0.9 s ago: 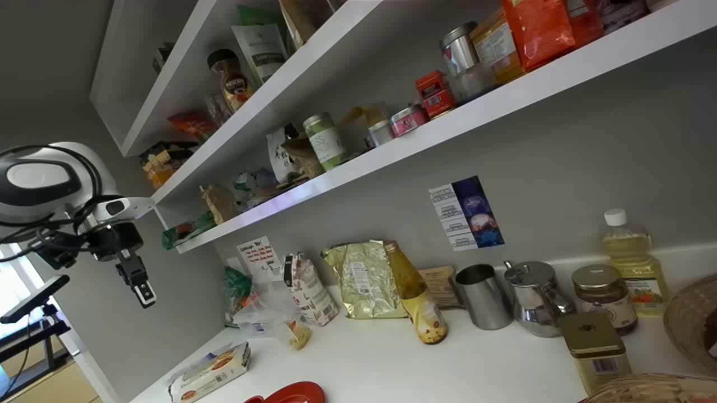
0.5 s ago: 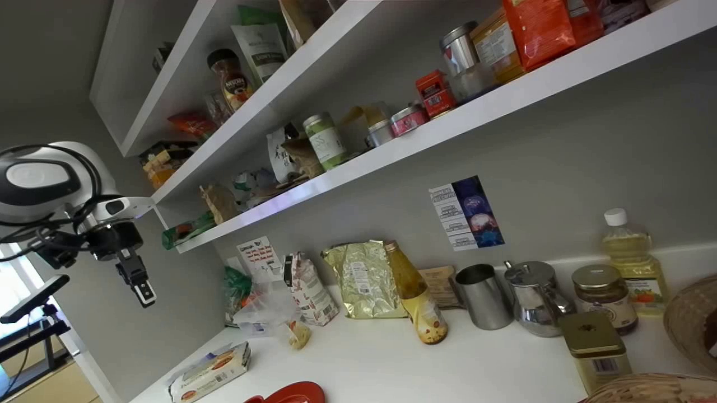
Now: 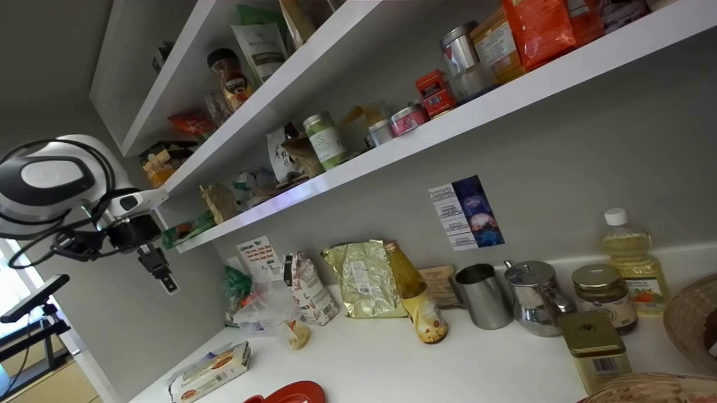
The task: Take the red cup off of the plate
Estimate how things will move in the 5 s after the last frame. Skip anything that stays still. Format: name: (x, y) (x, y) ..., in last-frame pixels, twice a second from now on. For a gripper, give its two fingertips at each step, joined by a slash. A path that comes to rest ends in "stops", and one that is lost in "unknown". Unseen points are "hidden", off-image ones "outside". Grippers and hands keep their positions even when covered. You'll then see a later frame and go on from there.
gripper: (175, 293)/(177, 293) (215, 326)/(215, 315) (211, 377)/(211, 361) outside/(208, 387) outside/(224, 394) outside outside outside outside outside outside

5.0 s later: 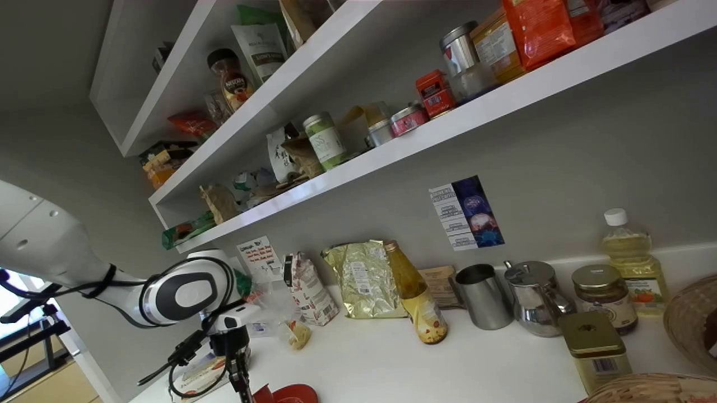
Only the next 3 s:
red cup: (260, 402) (257, 385) (243, 383) (229, 382) (229, 391) stops
gripper: outside (247, 380)/(247, 379) (231, 371)/(231, 370) (221, 376)/(222, 375) (220, 387)/(220, 385) (223, 393)/(223, 391) (221, 398)/(224, 387)

